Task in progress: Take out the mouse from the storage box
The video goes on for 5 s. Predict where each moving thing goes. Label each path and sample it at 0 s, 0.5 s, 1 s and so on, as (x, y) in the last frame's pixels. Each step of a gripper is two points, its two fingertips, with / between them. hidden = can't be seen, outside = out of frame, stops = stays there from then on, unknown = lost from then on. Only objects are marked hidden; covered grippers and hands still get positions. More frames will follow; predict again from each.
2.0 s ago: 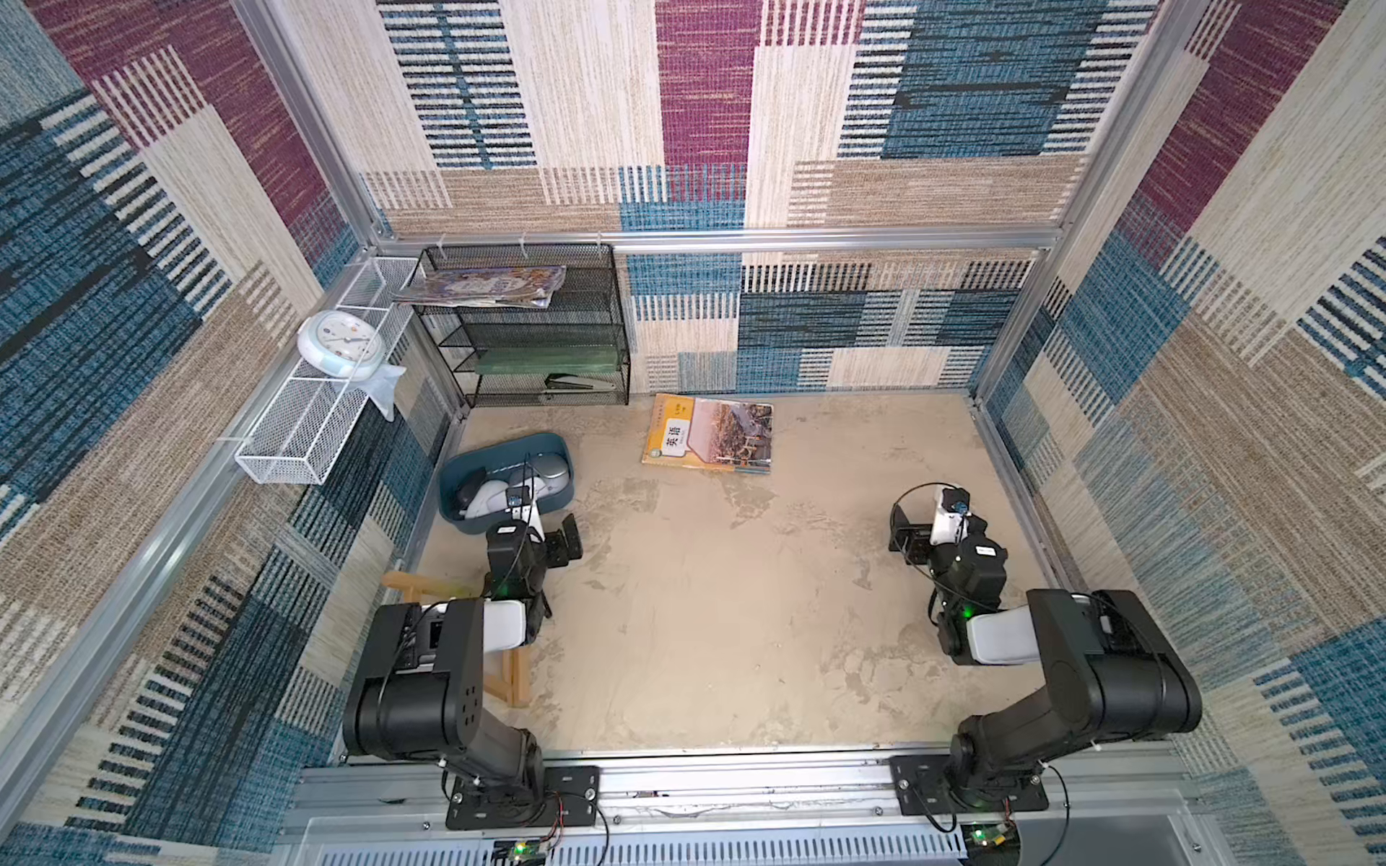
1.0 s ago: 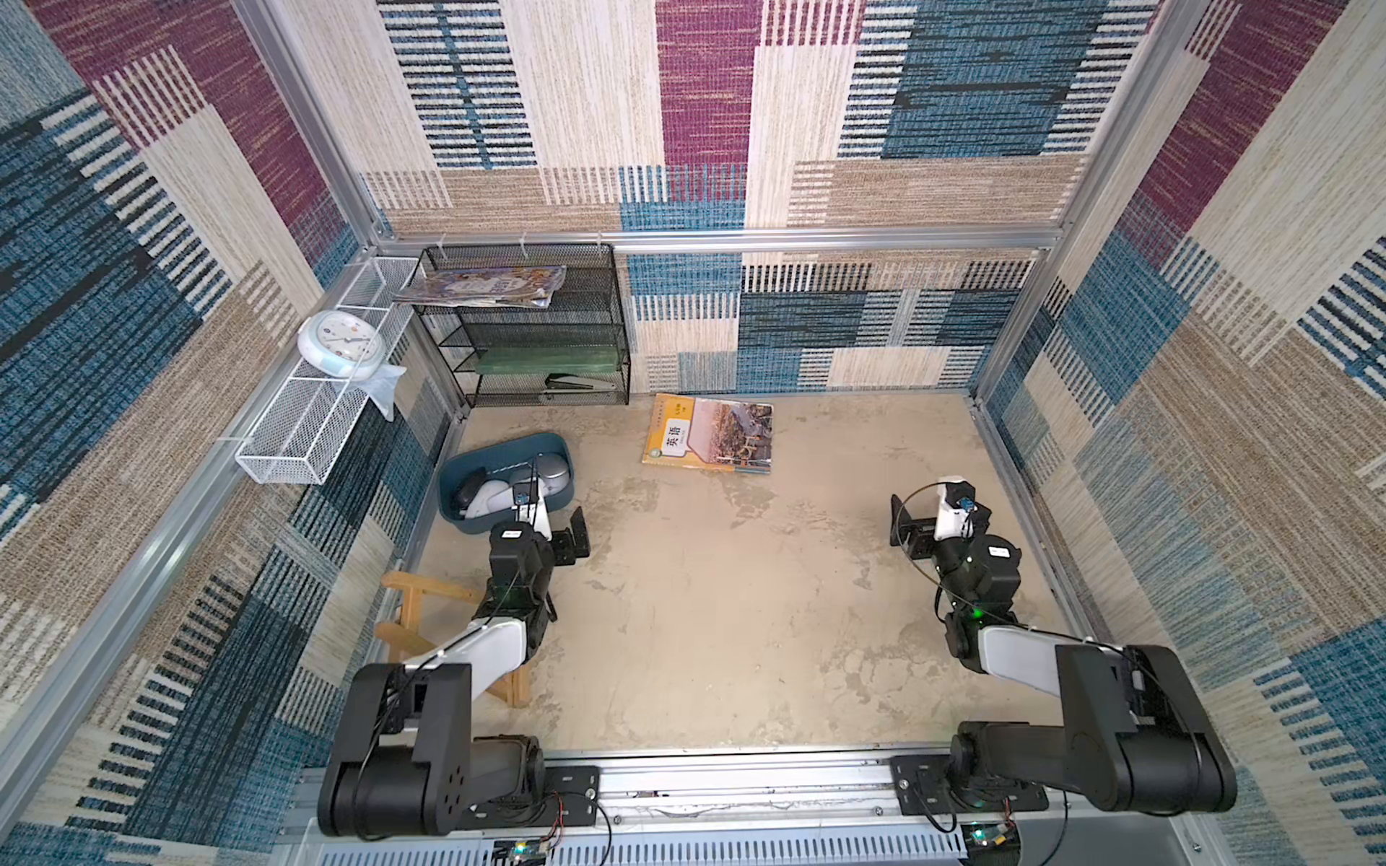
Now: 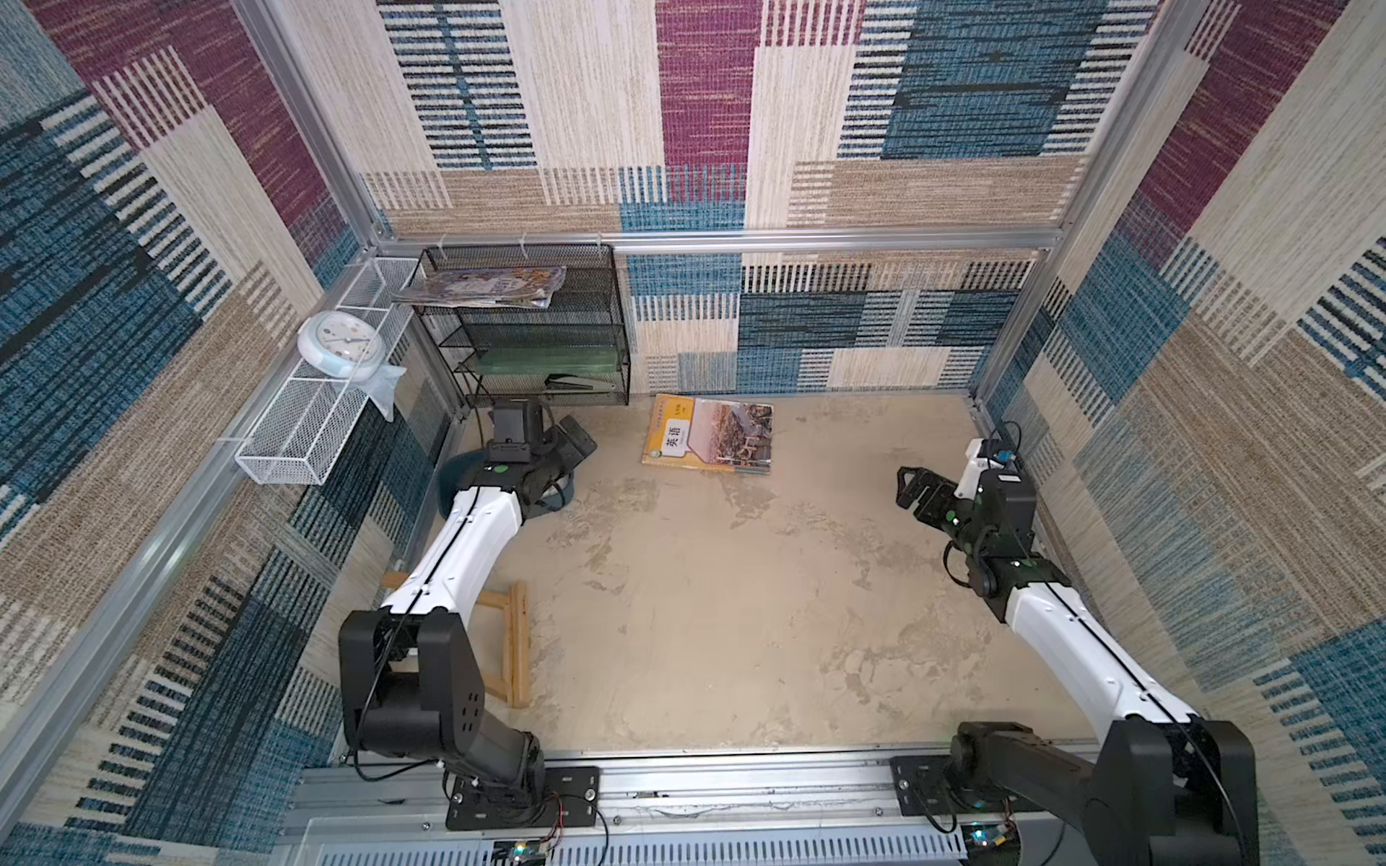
teal storage box: (505, 481) (505, 481) (506, 481) (528, 486) (571, 500) (616, 515) (628, 520) (628, 520) (658, 520) (699, 518) (710, 517)
flat white mouse: hidden hidden hidden hidden (582, 518) (625, 536) (637, 541) (637, 541) (669, 539) (710, 535) (719, 535)
black mouse: hidden hidden hidden hidden hidden hidden (589, 517) (589, 517) (618, 521) (658, 524) (667, 522)
silver mouse: hidden hidden hidden hidden hidden hidden (652, 517) (652, 517) (682, 514) (721, 509) (729, 509)
rounded white mouse: hidden hidden hidden hidden hidden hidden (604, 530) (604, 530) (635, 532) (673, 533) (682, 533)
light grey mouse: hidden hidden hidden hidden hidden hidden (643, 526) (643, 526) (673, 523) (712, 520) (721, 520)
rounded white mouse: hidden hidden hidden hidden hidden hidden (673, 520) (673, 520) (702, 514) (740, 509) hidden
robot's left gripper: (546, 469)/(586, 434) (550, 486)/(592, 458) (560, 487)/(597, 468) (588, 487)/(616, 476) (636, 514)/(662, 508) (689, 534)/(721, 533) (566, 514)/(609, 495) (551, 521)/(587, 492) (593, 526)/(627, 501) (633, 526)/(669, 506) (641, 523)/(675, 504)
robot's right gripper: (900, 470)/(946, 491) (876, 496)/(919, 515) (863, 508)/(906, 524) (866, 513)/(910, 529) (870, 518)/(915, 536) (863, 523)/(908, 542) (802, 521)/(846, 533) (726, 523)/(770, 529) (703, 519)/(747, 525) (735, 526)/(780, 535) (729, 502)/(775, 509)

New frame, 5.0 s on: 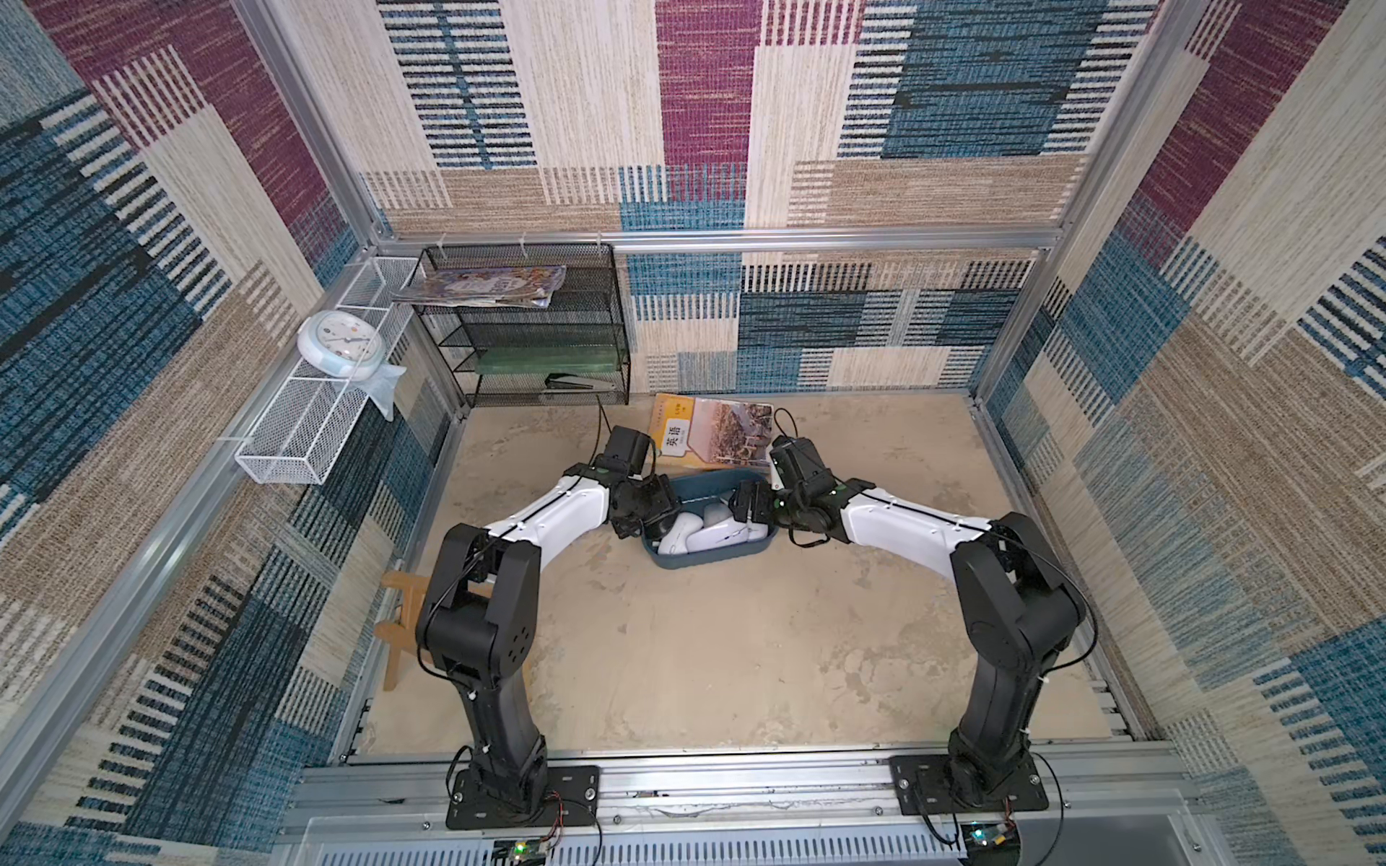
teal storage box: (710, 517) (743, 522) (752, 526) stops
flat white mouse: (719, 535) (751, 543) stops
black mouse: (667, 522) (702, 520) (709, 522) stops
silver mouse: (730, 509) (762, 520) (771, 522) (774, 522) stops
rounded white mouse: (682, 533) (715, 533) (722, 538) (723, 539) (723, 539) (722, 541) stops
light grey mouse: (721, 520) (754, 526) (761, 529) hidden hidden hidden hidden hidden hidden hidden hidden
robot's left gripper: (644, 522)/(678, 504) (682, 514)/(717, 500) (682, 521)/(723, 507) (691, 505)/(738, 507) (733, 513)/(769, 531) (758, 532)/(782, 550) (760, 536)/(785, 555) (762, 541)/(780, 556) (761, 543)/(782, 560) (764, 544)/(779, 557) (760, 552)/(778, 568)
robot's right gripper: (729, 503)/(774, 510) (765, 524)/(808, 532) (774, 518)/(818, 529) (807, 512)/(856, 519) (820, 545)/(869, 546) (819, 545)/(868, 545) (818, 545)/(868, 547) (819, 542)/(869, 544) stops

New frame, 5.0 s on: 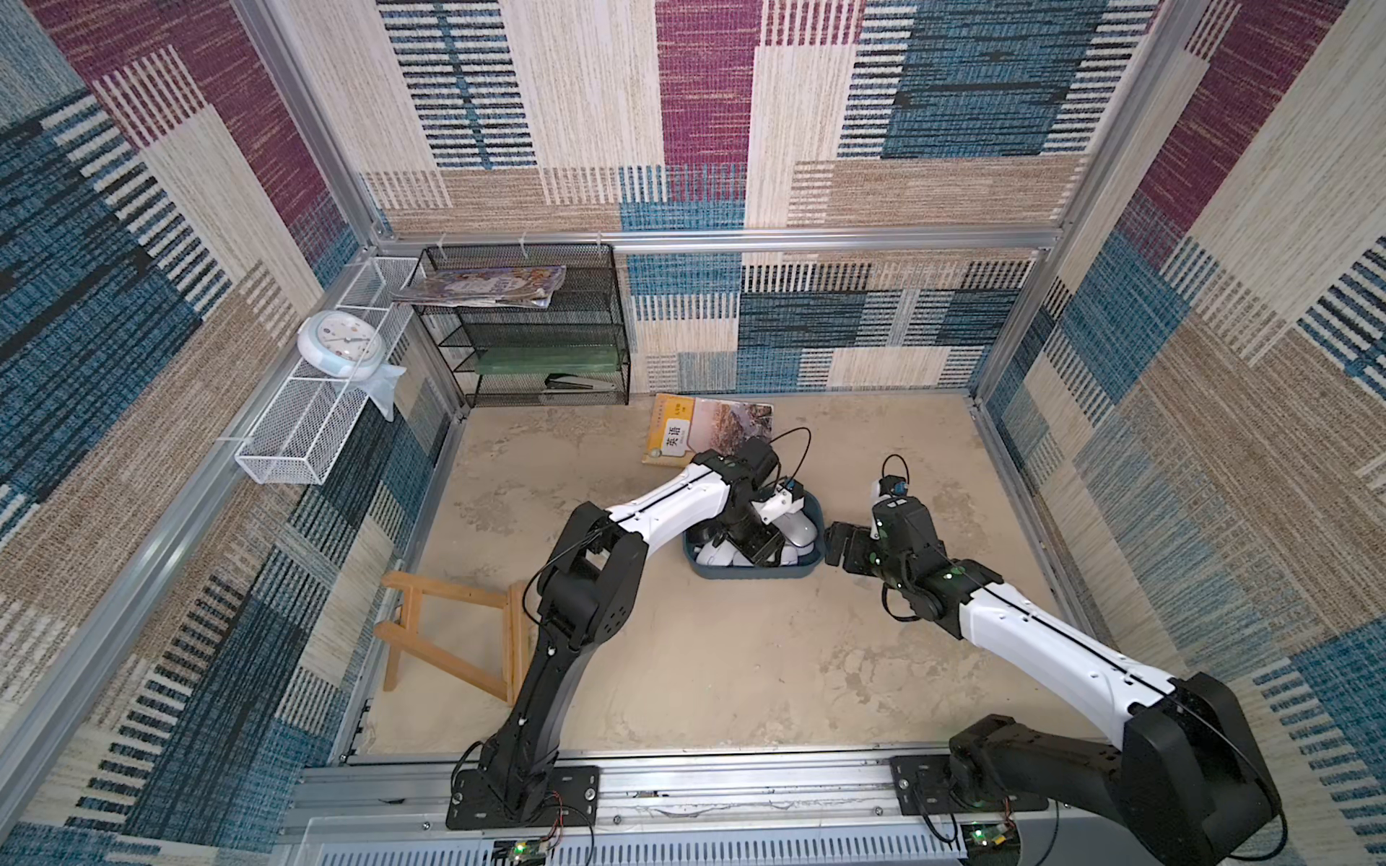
flat white mouse: (754, 550) (750, 545) (746, 536) (715, 525) (657, 532) (647, 542) (645, 548) stops
robot's left gripper: (759, 551)/(778, 568) (768, 556)/(776, 563) (761, 535)/(771, 542) (723, 519)/(735, 523) (649, 534)/(662, 529) (643, 541)/(653, 534) (646, 548)/(659, 539) (611, 548)/(645, 527) (593, 571)/(639, 559) (581, 561)/(631, 548) (583, 560)/(633, 547)
robot's right gripper: (825, 533)/(877, 542) (828, 533)/(880, 542) (828, 532)/(880, 541) (829, 530)/(881, 540) (826, 532)/(877, 541) (822, 535)/(872, 543) (815, 532)/(865, 541) (810, 523)/(859, 532) (745, 515)/(791, 525) (698, 519)/(738, 530) (696, 522)/(728, 533)

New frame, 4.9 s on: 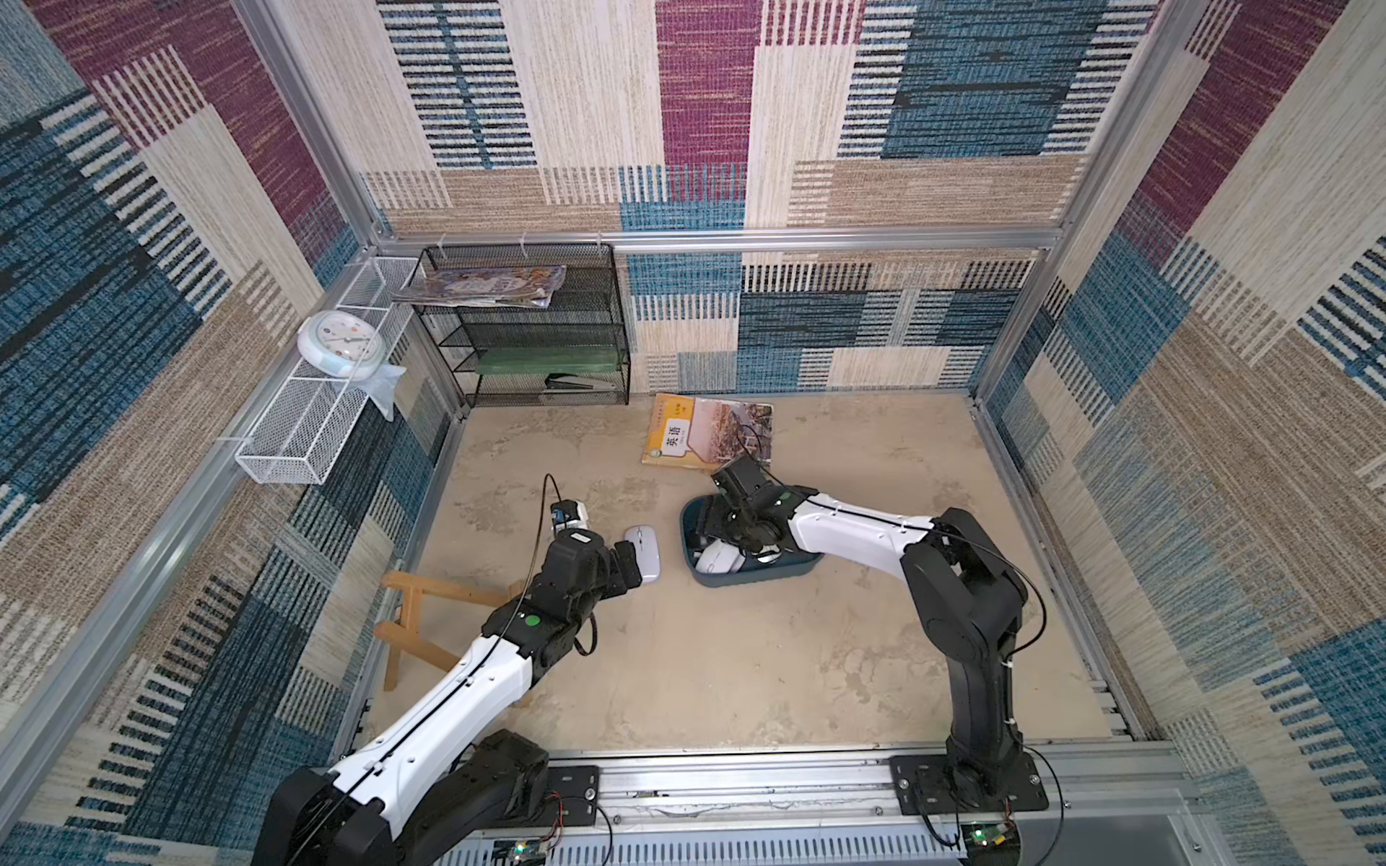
black mouse: (708, 535) (708, 535) (710, 533) (718, 543) (722, 582) (705, 614) (685, 627) stops
robot's left gripper: (582, 561)/(632, 547) (586, 560)/(636, 548) (587, 560)/(637, 548) (582, 558)/(632, 545) (559, 562)/(611, 545) (550, 567)/(603, 548) (546, 565)/(599, 546) (545, 564)/(599, 545) (551, 566)/(604, 548) (593, 551)/(640, 533) (695, 539)/(734, 518)
robot's right gripper: (696, 523)/(730, 534) (695, 521)/(720, 529) (697, 523)/(711, 528) (704, 520)/(718, 525) (716, 569)/(730, 573) (693, 606)/(708, 609) (670, 612)/(684, 614) (660, 621)/(680, 624) (667, 604)/(698, 608) (725, 539)/(767, 540) (834, 523)/(885, 529)

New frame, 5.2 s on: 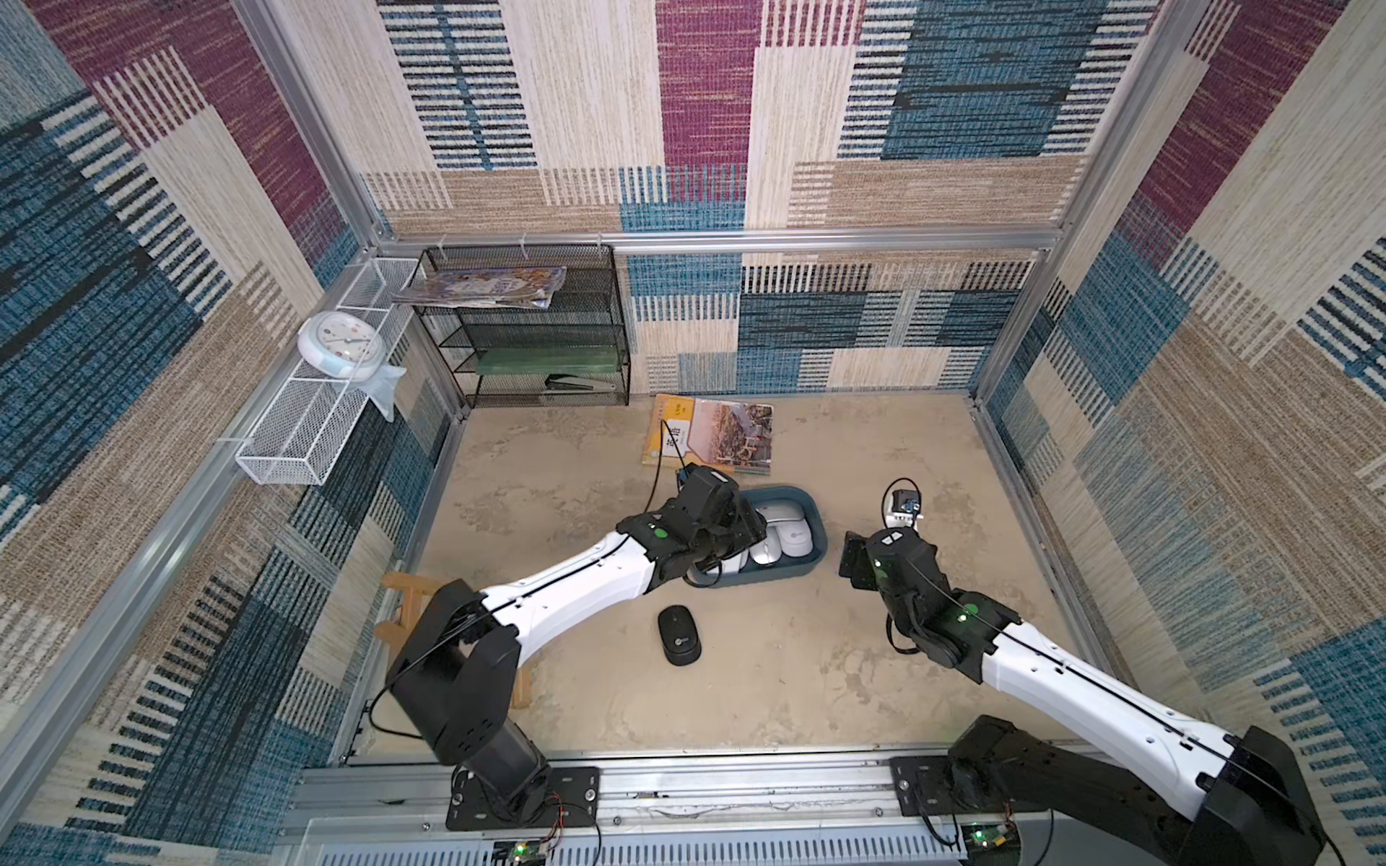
teal storage box: (751, 535) (751, 535) (751, 535) (750, 525) (746, 516) (743, 509) (743, 509) (743, 509) (742, 507) stops
rounded white mouse: (725, 550) (725, 550) (725, 550) hidden hidden hidden hidden hidden hidden (697, 491) (697, 491)
rounded white mouse: (793, 535) (793, 535) (793, 535) (791, 529) (785, 523) (780, 520) (780, 520) (780, 520) (778, 519) (766, 513) (764, 515)
robot's left gripper: (731, 541)/(765, 521) (771, 538)/(797, 517) (772, 532)/(795, 510) (767, 520)/(785, 502) (765, 504)/(778, 492) (760, 498)/(775, 484) (756, 499)/(776, 480) (755, 506)/(774, 485) (762, 500)/(774, 487) stops
robot's right gripper: (848, 534)/(899, 540) (866, 564)/(921, 572) (864, 563)/(920, 571) (860, 562)/(915, 570) stops

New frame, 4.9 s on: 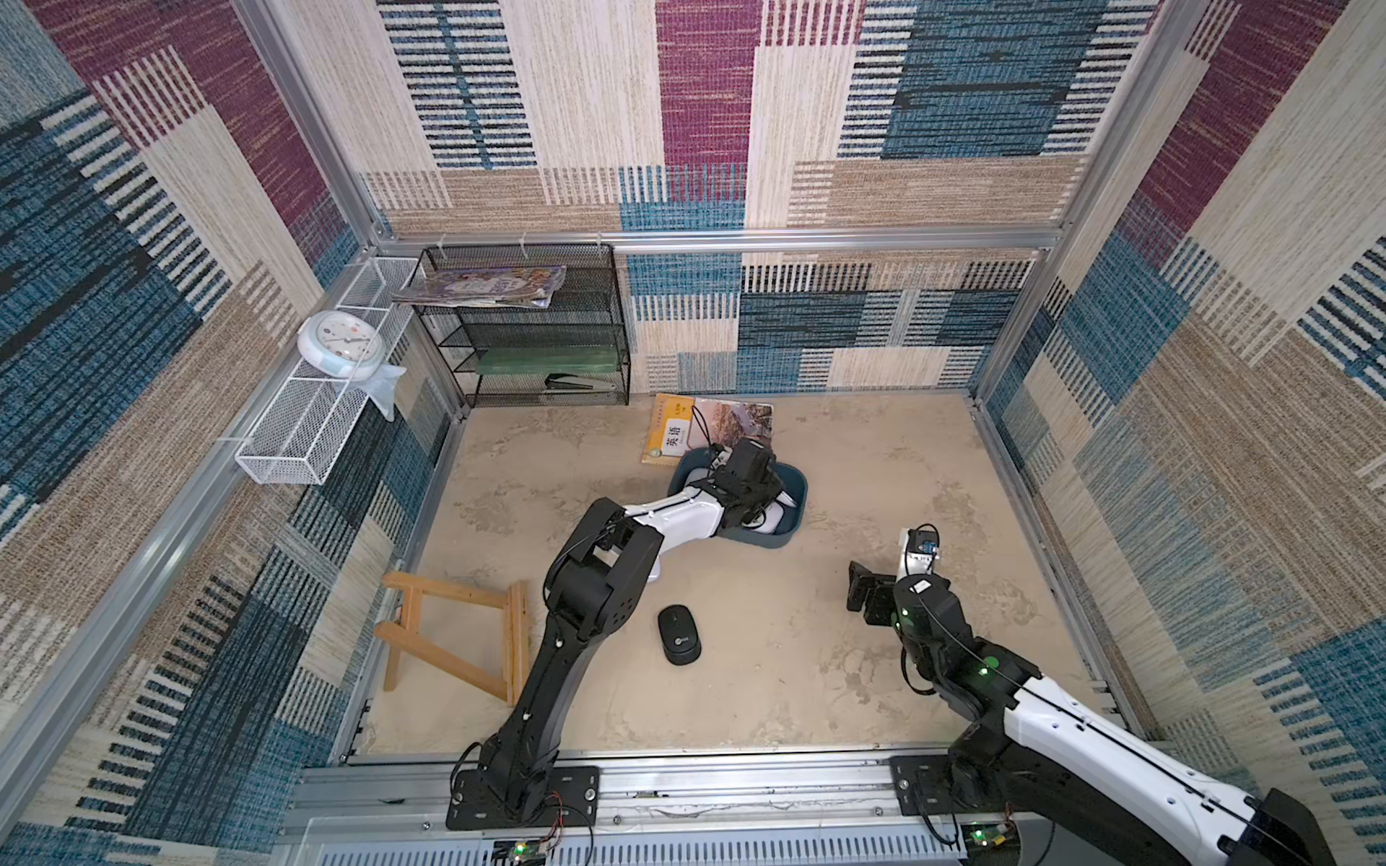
silver mouse: hidden (767, 502) (769, 505) (742, 571) (730, 614) stops
robot's left gripper: (768, 495)/(781, 481) (767, 497)/(777, 487) (764, 497)/(774, 487) (734, 569)/(745, 561) (726, 612)/(737, 605) (714, 613)/(738, 601) (651, 570)/(696, 563) (564, 587)/(622, 576) stops
robot's right gripper: (852, 565)/(908, 570) (852, 565)/(908, 570) (852, 564)/(908, 570) (851, 564)/(906, 569) (849, 563)/(904, 568) (848, 564)/(904, 569) (837, 538)/(894, 542) (758, 487)/(810, 479) (735, 508)/(777, 498) (744, 517)/(782, 510) (747, 508)/(789, 502)

